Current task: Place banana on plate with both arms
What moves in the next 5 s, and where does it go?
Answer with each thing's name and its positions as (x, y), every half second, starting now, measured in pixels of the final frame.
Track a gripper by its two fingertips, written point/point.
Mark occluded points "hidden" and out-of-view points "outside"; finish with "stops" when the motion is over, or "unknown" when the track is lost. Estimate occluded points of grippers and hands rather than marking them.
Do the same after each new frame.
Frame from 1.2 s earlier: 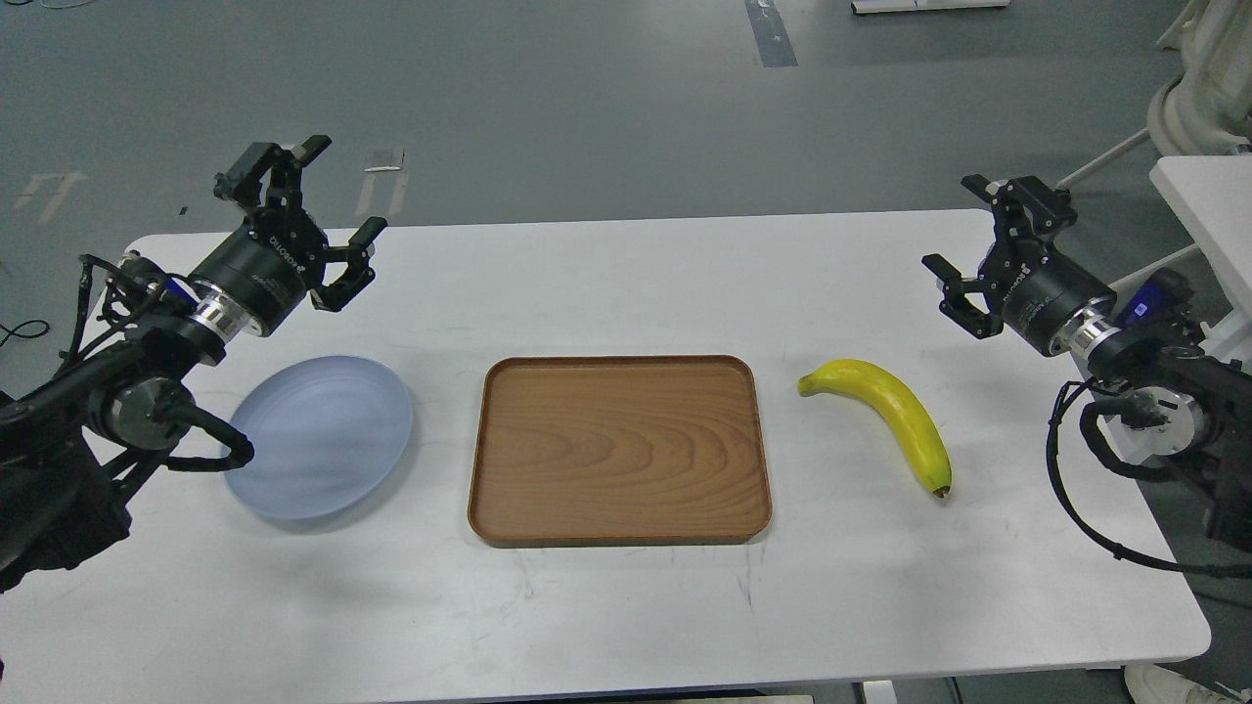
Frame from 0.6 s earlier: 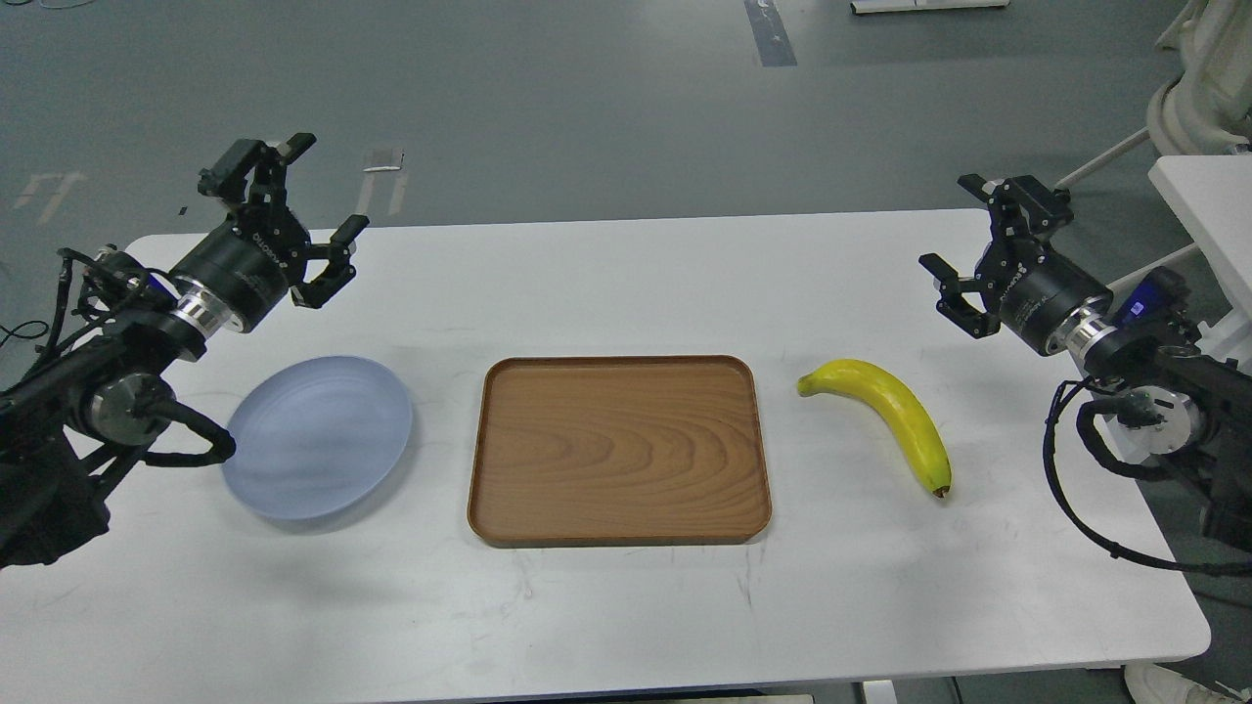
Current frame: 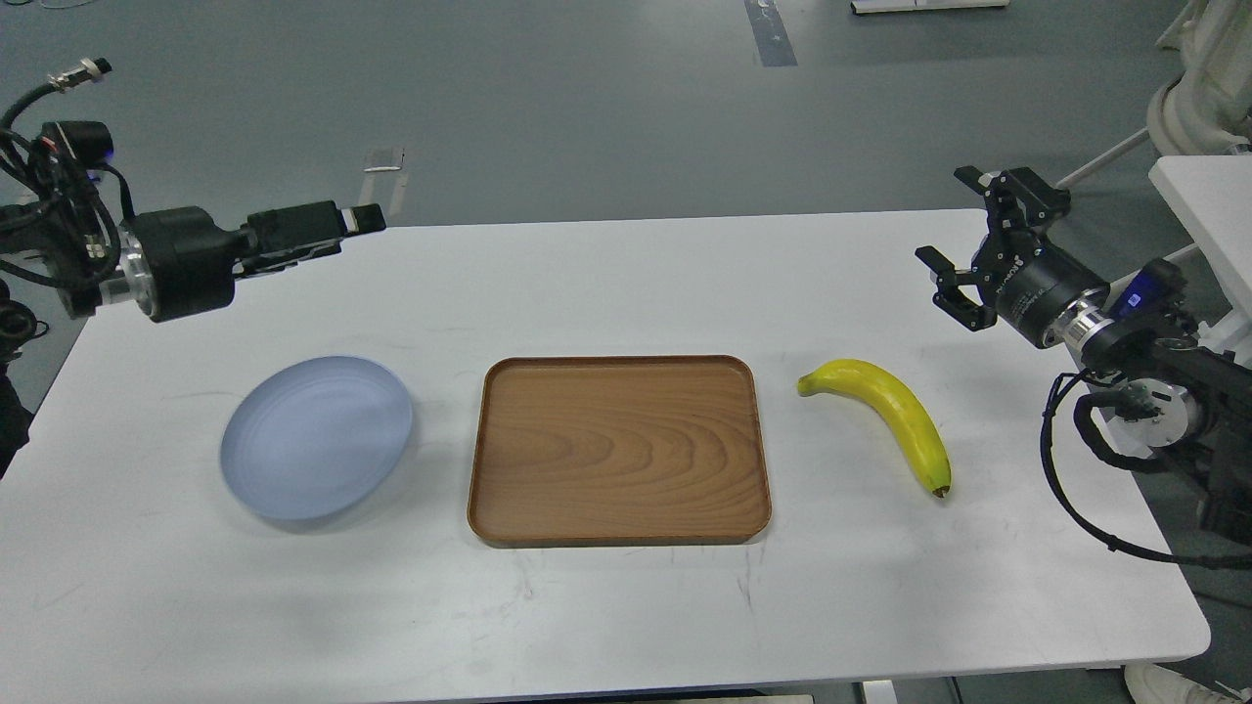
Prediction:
light blue plate: (317, 438) (317, 438) (317, 438) (318, 439) (335, 410) (418, 355) (555, 381) (631, 428) (637, 438) stops
robot's left gripper: (374, 204)/(337, 232) (281, 371)/(216, 358) (254, 417)/(193, 411) (241, 423)/(228, 422) (238, 414)/(238, 414) (325, 294)/(325, 294) (514, 330)/(514, 330) (571, 368)/(571, 368) (580, 383)/(563, 374) (619, 335)/(563, 332) (380, 126)/(399, 201)
robot's right gripper: (967, 174)/(926, 248) (954, 177)/(914, 250) (948, 177)/(909, 250) (941, 180)/(902, 253) (939, 180)/(900, 253) (943, 178)/(903, 252) (951, 174)/(911, 248) stops

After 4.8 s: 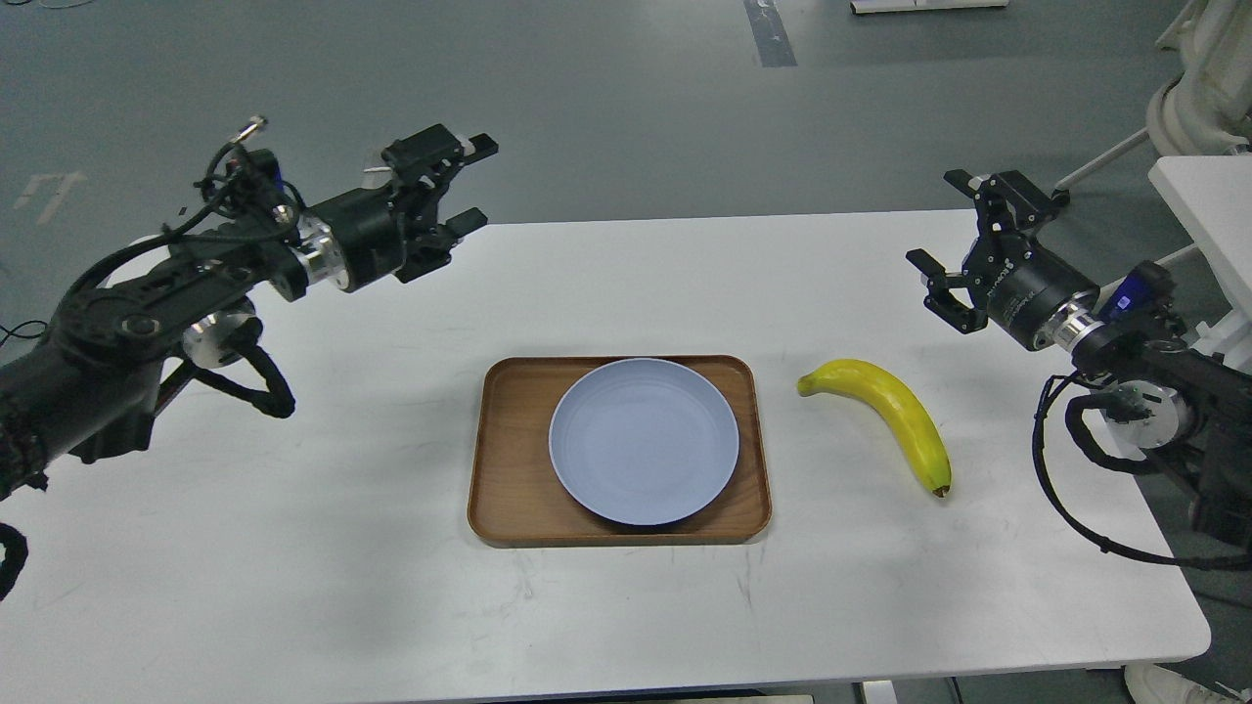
yellow banana: (890, 413) (890, 413) (890, 413) (890, 413) (888, 417) (846, 341) (718, 368) (672, 406) (664, 415) (656, 424) (655, 424)
robot's left gripper: (486, 143)/(479, 210) (279, 192)/(322, 261) (272, 185)/(318, 254) (257, 182)/(303, 251) (253, 181)/(299, 250) (253, 181)/(299, 250) (252, 178)/(299, 247) (261, 173)/(308, 243) (258, 170)/(306, 240) (253, 170)/(302, 240) (263, 168)/(313, 238)
robot's right gripper: (957, 177)/(917, 251) (941, 188)/(926, 261) (875, 320)/(933, 321) (862, 397)/(919, 376) (876, 417)/(883, 414) (846, 345)/(851, 343) (712, 368)/(717, 365) (662, 410)/(679, 400) (641, 422)/(693, 391) (698, 271)/(752, 285) (824, 176)/(814, 247)

